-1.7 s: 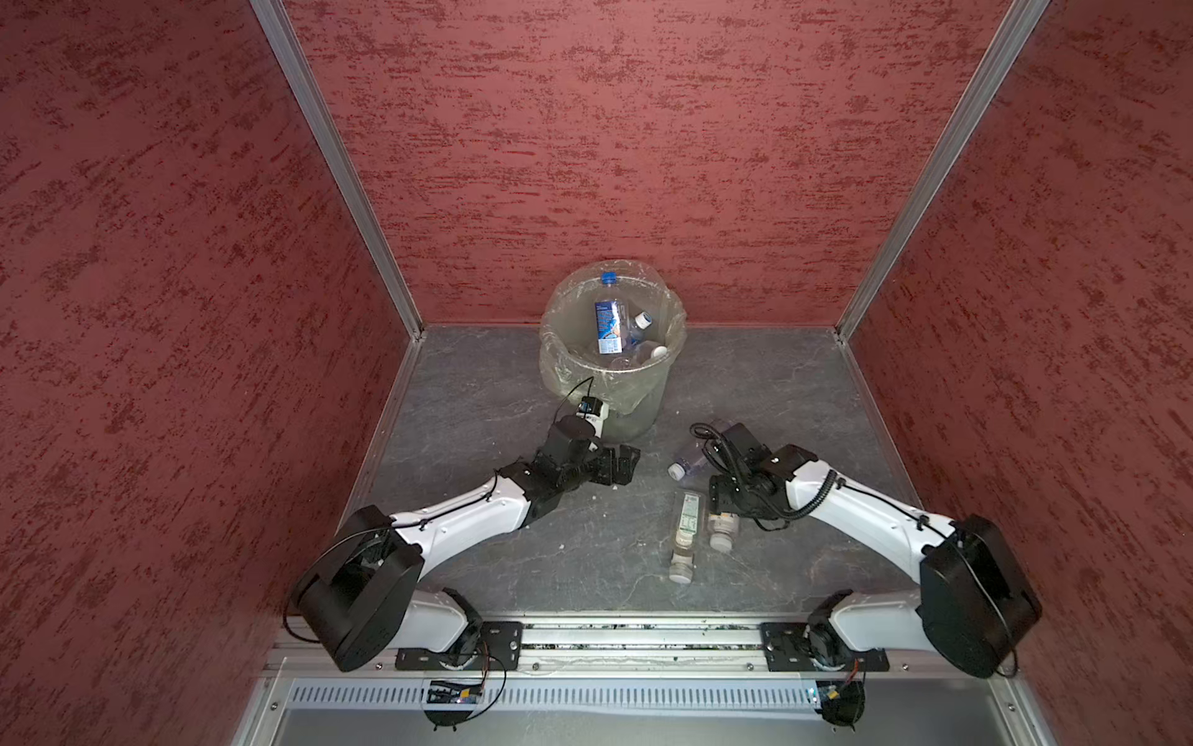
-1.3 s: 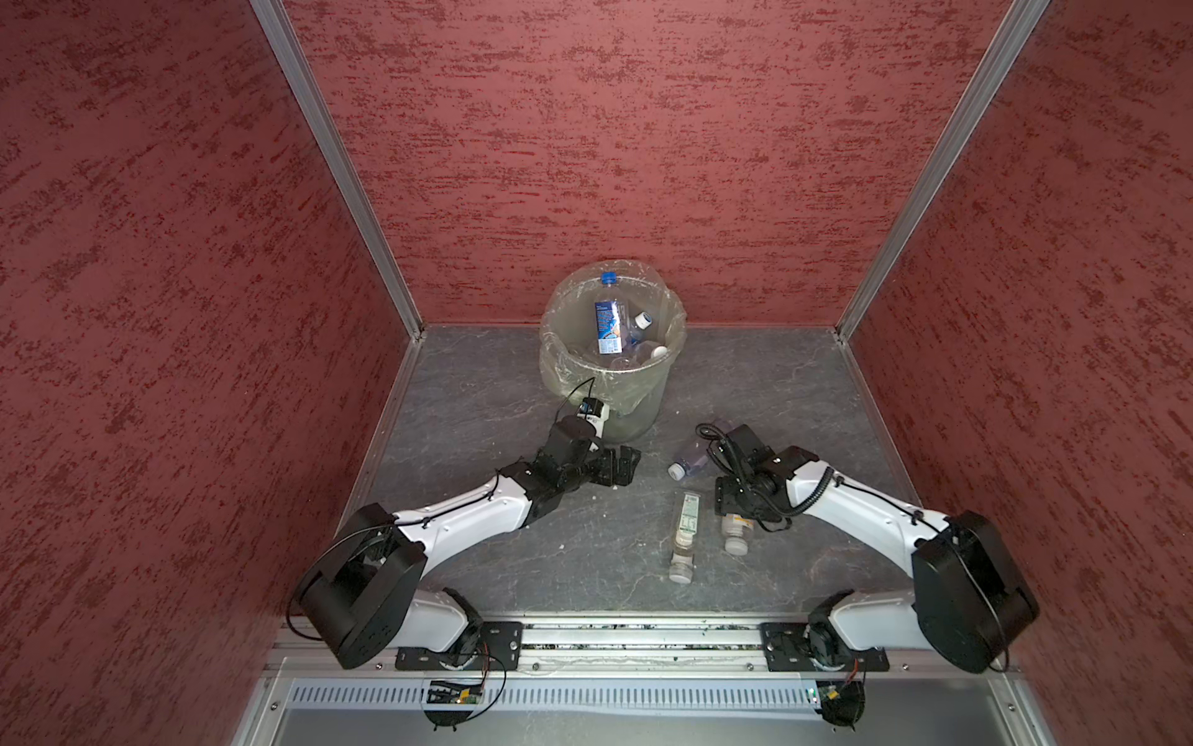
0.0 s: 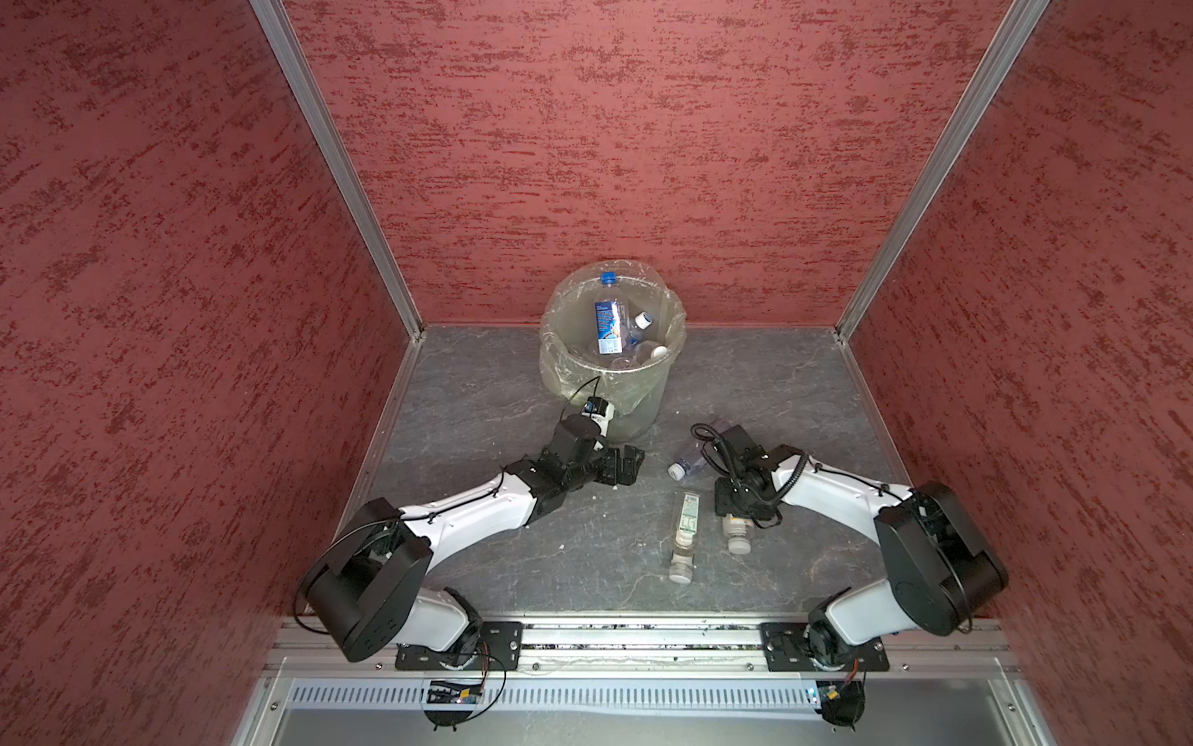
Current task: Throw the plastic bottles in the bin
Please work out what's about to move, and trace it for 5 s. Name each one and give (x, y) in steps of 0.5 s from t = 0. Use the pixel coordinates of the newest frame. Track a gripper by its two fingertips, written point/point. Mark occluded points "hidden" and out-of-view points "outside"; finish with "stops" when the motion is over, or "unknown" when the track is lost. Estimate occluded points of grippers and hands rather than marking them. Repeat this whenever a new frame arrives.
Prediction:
clear bottle with orange label: (736, 517) (736, 510) (747, 478) (764, 438) (748, 431) (717, 428) (655, 324) (596, 313) hidden hidden hidden
robot's left gripper: (603, 447)/(643, 455) (609, 450)/(649, 459) (610, 451)/(650, 461) (613, 453)/(653, 464) (612, 458)/(652, 472) (588, 493)/(628, 511) (583, 493)/(623, 510) (582, 491)/(622, 507) (583, 493)/(623, 509) (588, 499)/(628, 516) (606, 495)/(647, 514)
robot's right gripper: (718, 508)/(745, 510) (719, 504)/(745, 507) (726, 465)/(752, 469) (743, 417)/(770, 421) (728, 413)/(756, 410) (690, 426)/(719, 417) (643, 276)/(677, 272) (611, 280)/(659, 273) (643, 276)/(696, 270) (670, 316)/(723, 310) (711, 365)/(762, 364)

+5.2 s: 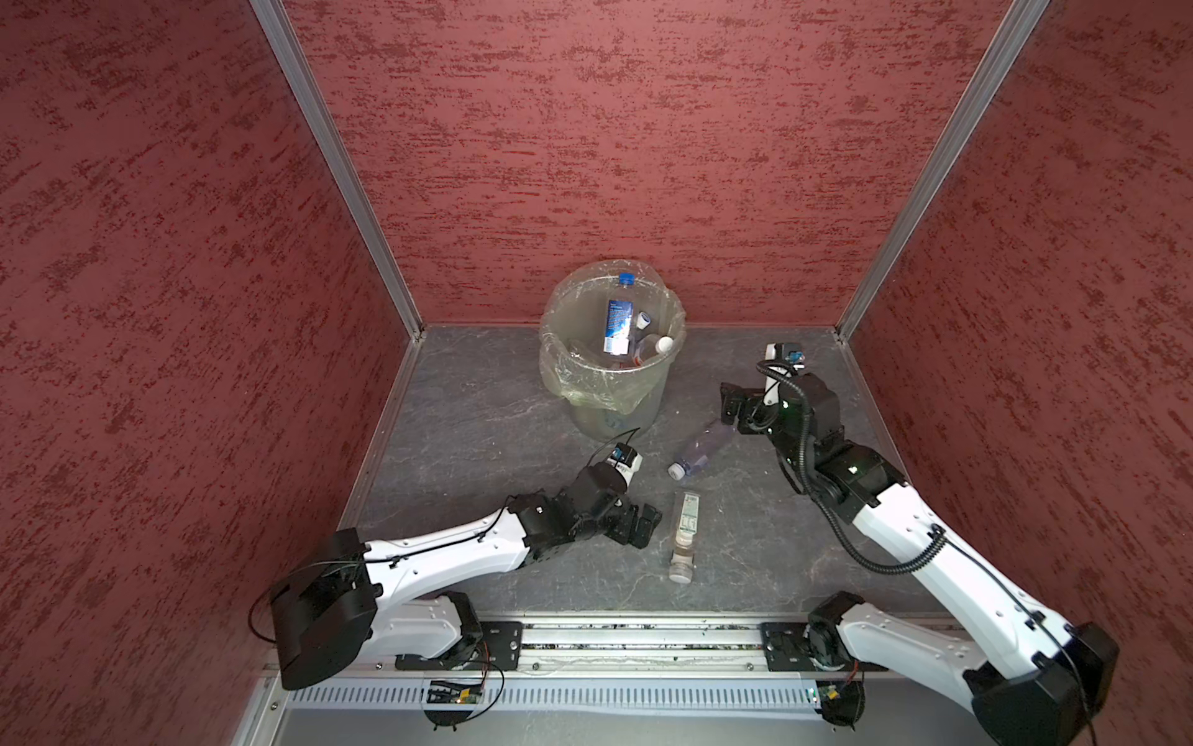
clear bottle with green label: (684, 537) (684, 537) (684, 537) (684, 537) (684, 537) (683, 537) (678, 536) (670, 531) (662, 524) (654, 516) (615, 495)
robot's left gripper: (619, 496)/(660, 517) (634, 499)/(679, 516) (644, 503)/(690, 521) (662, 507)/(708, 526) (672, 512)/(714, 528) (669, 515)/(708, 531) (660, 518)/(694, 533) (660, 520)/(688, 534) (655, 521)/(680, 533) (650, 498)/(675, 509) (622, 468)/(650, 478)
robot's right gripper: (723, 385)/(773, 386) (735, 436)/(781, 443) (748, 456)/(792, 464) stops

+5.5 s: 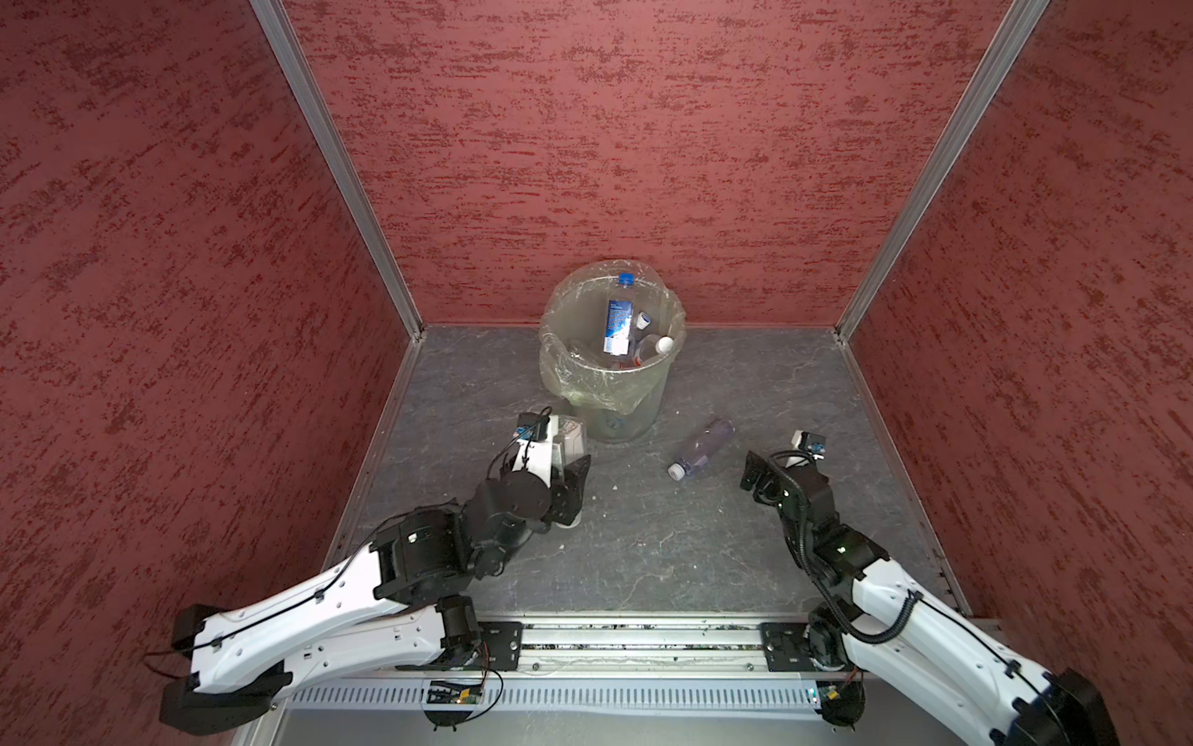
clear bottle with green label: (569, 470) (539, 468) (580, 310) (585, 358) stops
robot's left gripper: (558, 451)/(588, 459) (529, 446)/(561, 455) (559, 279)/(600, 278) (561, 285)/(606, 279) (551, 307)/(598, 305) (573, 374)/(617, 379) (594, 435)/(632, 443) (604, 454)/(635, 461) (612, 457)/(643, 465) stops
robot's right gripper: (749, 454)/(795, 465) (749, 453)/(795, 465) (749, 453)/(795, 464) (749, 453)/(794, 464) (747, 454)/(793, 465) (737, 443)/(782, 454) (727, 436)/(771, 449) (712, 448)/(756, 461) (693, 448)/(734, 465) (691, 445)/(730, 465) (686, 432)/(724, 453)

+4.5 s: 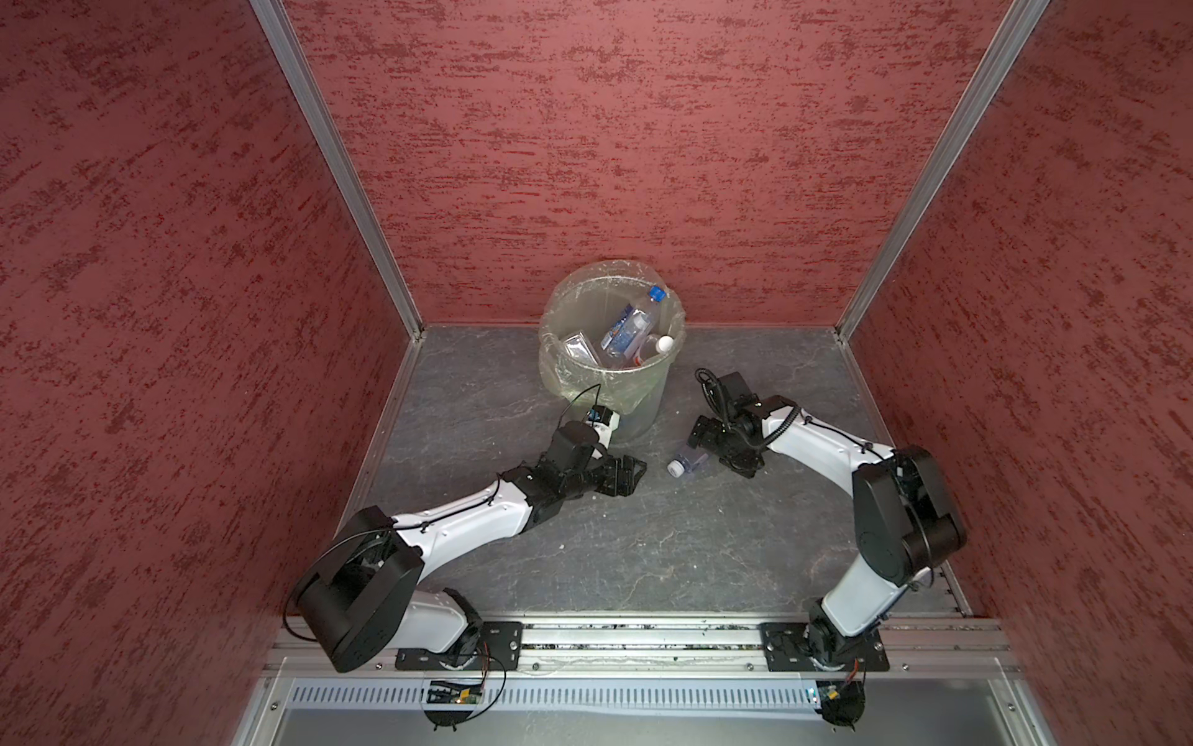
purplish bottle with white cap: (705, 449) (710, 452) (715, 455) (721, 460) (727, 464) (727, 464) (727, 464) (729, 463) (731, 452) (730, 442) (715, 438)
robot's right gripper: (691, 445)/(730, 465) (686, 432)/(724, 453) (690, 439)/(722, 455) (705, 453)/(736, 463) (712, 456)/(747, 463) (711, 455)/(742, 461) (712, 454)/(736, 459) (715, 455)/(735, 458) (719, 444)/(739, 447) (720, 427)/(742, 430) (695, 431)/(718, 426)

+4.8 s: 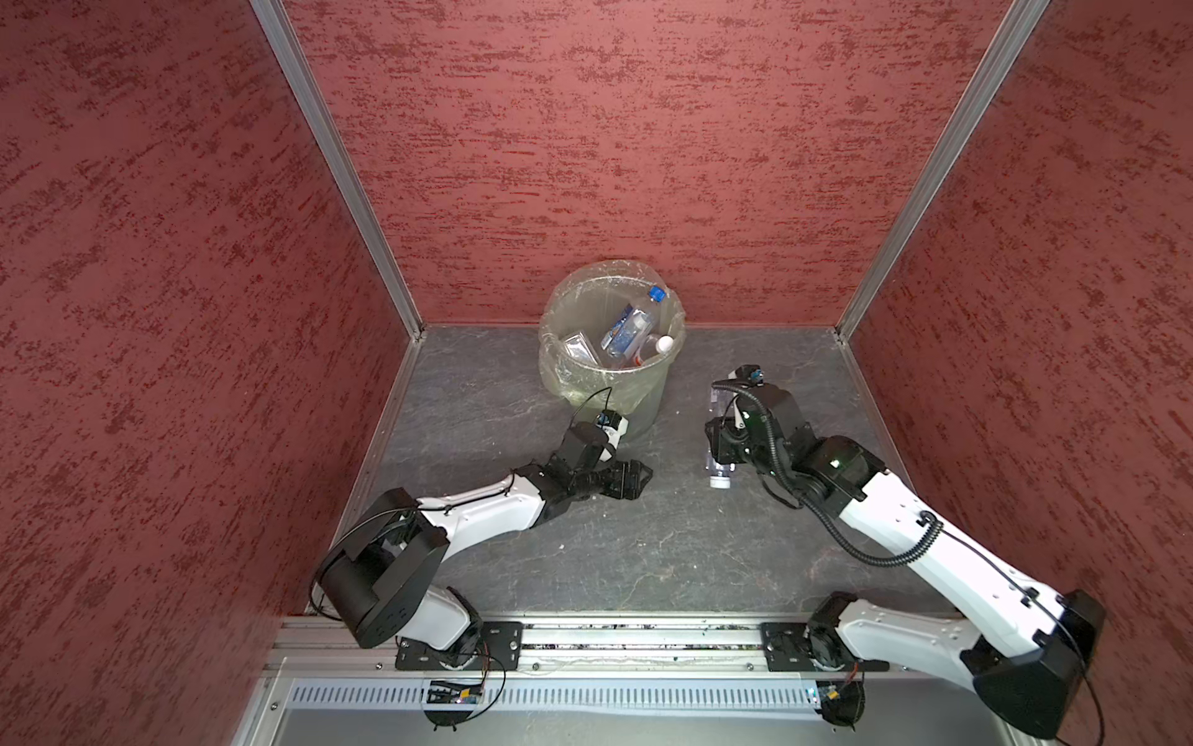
purplish bottle with white cap: (721, 436) (706, 441) (692, 428) (642, 352) (585, 305) stops
robot's left gripper: (621, 466)/(652, 474) (621, 464)/(653, 474) (615, 474)/(646, 485) (610, 476)/(641, 487) (607, 473)/(638, 483) (599, 467)/(632, 476) (583, 463)/(622, 472) (557, 461)/(599, 467) (506, 448)/(549, 441) (461, 413)/(507, 397) (457, 416)/(505, 413)
robot's right gripper: (706, 427)/(728, 425) (688, 436)/(712, 429) (682, 450)/(707, 439) (650, 283)/(688, 280) (595, 287)/(647, 277) (657, 291)/(715, 285) (703, 323)/(758, 323) (724, 350)/(777, 353) (762, 376)/(813, 385) (774, 385)/(825, 397) (766, 412)/(815, 420)

